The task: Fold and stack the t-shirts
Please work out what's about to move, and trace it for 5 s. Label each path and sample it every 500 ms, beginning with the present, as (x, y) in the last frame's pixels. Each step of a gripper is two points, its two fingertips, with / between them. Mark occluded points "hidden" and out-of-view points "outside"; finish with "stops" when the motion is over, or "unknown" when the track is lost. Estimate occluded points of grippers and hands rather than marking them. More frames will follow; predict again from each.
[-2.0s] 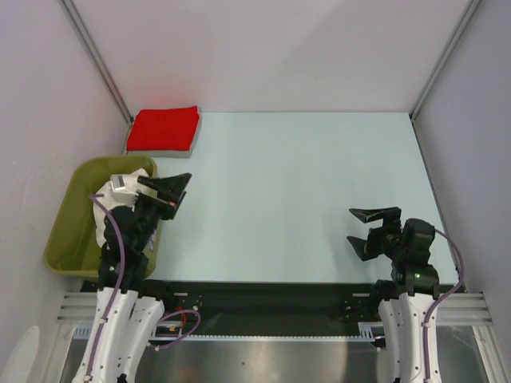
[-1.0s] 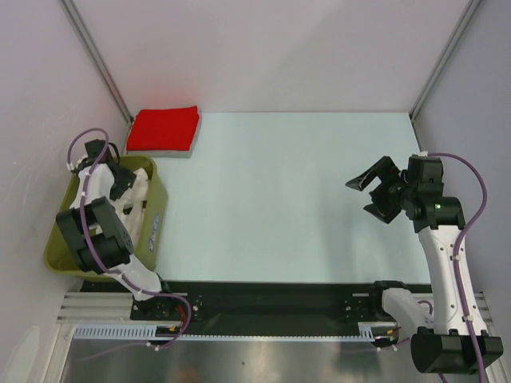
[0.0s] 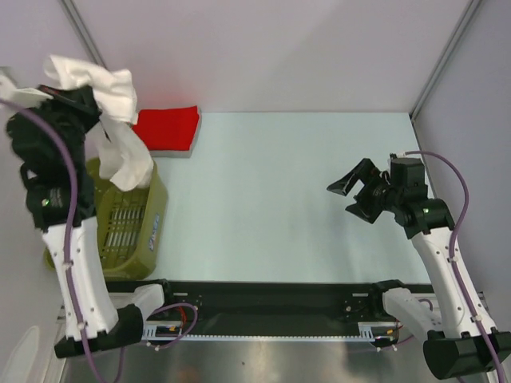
white printed t-shirt: (116, 124) (175, 108) (259, 204) (277, 225) (277, 225) (284, 218) (303, 200) (313, 162) (326, 175) (318, 181) (294, 164)
robot's left gripper: (87, 86)/(87, 86) (171, 30)/(171, 30) (244, 169)/(260, 162) (260, 205)/(279, 207) (283, 188)/(303, 195) (288, 191)/(292, 193) (284, 180)/(284, 180) (249, 99)/(249, 99) (217, 134)/(217, 134) (214, 145)/(214, 145) (213, 150)/(213, 150)
robot's right gripper: (329, 188)/(347, 207) (331, 185)/(351, 202) (325, 202)/(347, 211) (306, 245)/(323, 249) (309, 262)/(326, 268) (309, 262)/(321, 265) (322, 251)/(322, 251) (401, 162)/(401, 162) (437, 154)/(437, 154) (429, 109)/(429, 109) (357, 89)/(357, 89)

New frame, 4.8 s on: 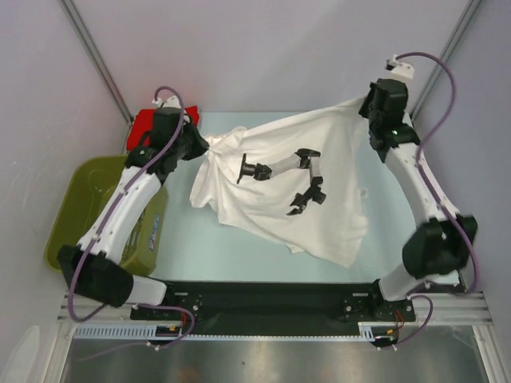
white printed t-shirt: (291, 184) (299, 125) (316, 97) (343, 170) (290, 166) stops
robot's left gripper: (206, 144)/(206, 144) (212, 132)/(212, 132) (190, 90)/(190, 90) (187, 114)/(187, 114) (207, 166)/(207, 166) (193, 159)/(211, 151) (189, 196)/(201, 190) (190, 212)/(204, 203) (196, 210)/(203, 204) (196, 206)/(199, 204) (198, 190)/(198, 190)
robot's right gripper: (372, 99)/(372, 99) (366, 56)/(366, 56) outside outside (350, 70)/(350, 70) (328, 77)/(347, 82) (324, 157)/(349, 165) (336, 219)/(348, 230) (333, 215)/(344, 227) (333, 216)/(344, 228) (334, 223)/(347, 238)

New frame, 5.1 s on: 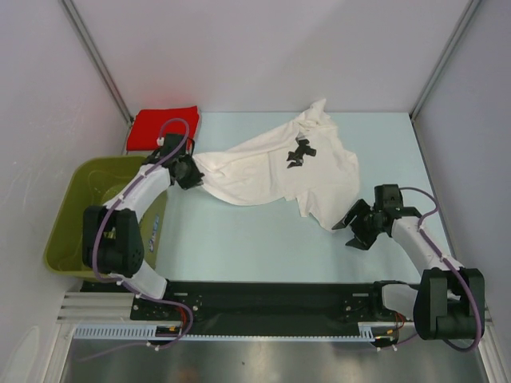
white printed t-shirt: (287, 167) (288, 167) (289, 167) (289, 167) (287, 162) (303, 137) (332, 99) (336, 103) (318, 79) (307, 104) (306, 164)
robot's left gripper: (201, 183)/(201, 183) (203, 179)/(203, 179) (207, 183)/(207, 183) (209, 184)/(209, 184) (208, 183)/(208, 183) (209, 141)/(209, 141) (167, 22)/(167, 22) outside outside outside (170, 47)/(170, 47)
robot's right gripper: (334, 228)/(347, 242) (338, 228)/(346, 239) (335, 227)/(338, 234) (331, 226)/(334, 231) (340, 220)/(340, 220) (400, 120)/(400, 120) outside outside outside outside (507, 0)/(507, 0)

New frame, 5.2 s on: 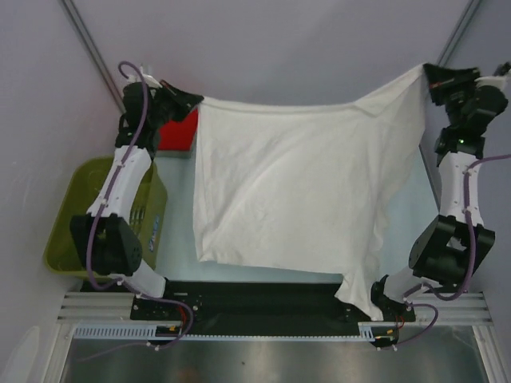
white printed t-shirt: (305, 184) (307, 193) stops
robot's left gripper: (201, 97)/(201, 97) (226, 130)/(226, 130) (225, 125)/(225, 125) (225, 111)/(225, 111) (212, 110)/(222, 102) (212, 179)/(226, 173) (212, 198)/(223, 195) (213, 213)/(223, 210) (218, 215)/(220, 214) (213, 210)/(213, 210) (206, 205)/(206, 205)
robot's right gripper: (428, 64)/(428, 64) (365, 113)/(365, 113) (366, 119)/(366, 119) (375, 98)/(375, 98) (375, 98)/(375, 98) (375, 112)/(376, 114) (361, 125)/(373, 137) (308, 181)/(322, 189) (310, 186)/(323, 193) (309, 186)/(323, 194) (309, 190)/(323, 197)

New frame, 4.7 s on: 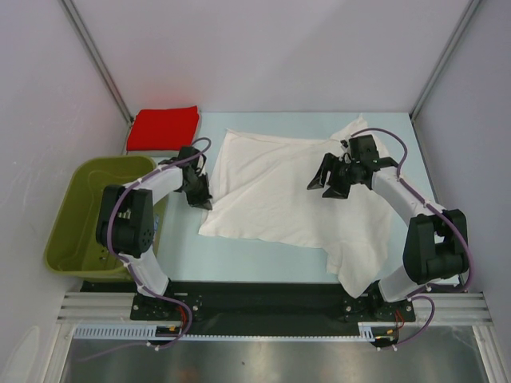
robot's left gripper: (210, 208)/(210, 208) (206, 206)/(206, 206) (209, 178)/(217, 175) (220, 153)/(226, 150) (221, 139)/(225, 137) (224, 141)/(226, 139) (224, 142)/(228, 139) (222, 143)/(226, 140) (226, 143)/(227, 143) (225, 136)/(225, 136) (224, 122)/(224, 122)
robot's right gripper: (309, 188)/(323, 195) (308, 191)/(322, 198) (308, 194)/(323, 202) (314, 200)/(329, 207) (316, 201)/(332, 209) (319, 201)/(334, 209) (318, 201)/(334, 209) (318, 201)/(334, 209) (317, 201)/(333, 209) (318, 201)/(333, 210) (318, 205)/(334, 213)

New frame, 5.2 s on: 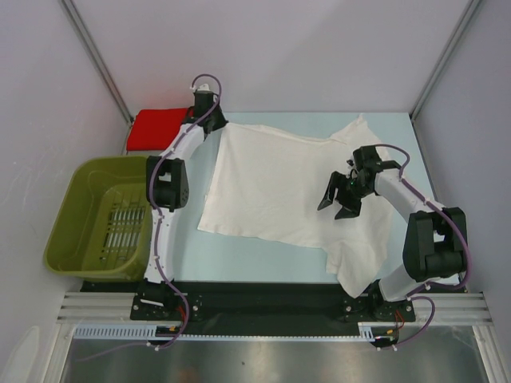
white printed t-shirt: (304, 192) (304, 192) (304, 192) (304, 192) (304, 192) (304, 192) (305, 191) (306, 187) (307, 183) (307, 177) (307, 176)
robot's left gripper: (224, 122)/(224, 122) (208, 133)/(216, 129) (188, 174)/(198, 169) (192, 238)/(204, 230) (197, 234)/(205, 226) (203, 225)/(203, 225) (200, 216)/(200, 216) (202, 192)/(202, 192) (197, 178)/(197, 178) stops
robot's right gripper: (319, 208)/(335, 217) (324, 206)/(341, 215) (329, 211)/(348, 221) (322, 218)/(341, 227) (326, 223)/(345, 232) (328, 223)/(347, 233) (353, 222)/(368, 233) (360, 225)/(371, 233) (340, 191)/(351, 198) (349, 202)/(366, 213) (341, 250)/(354, 263)

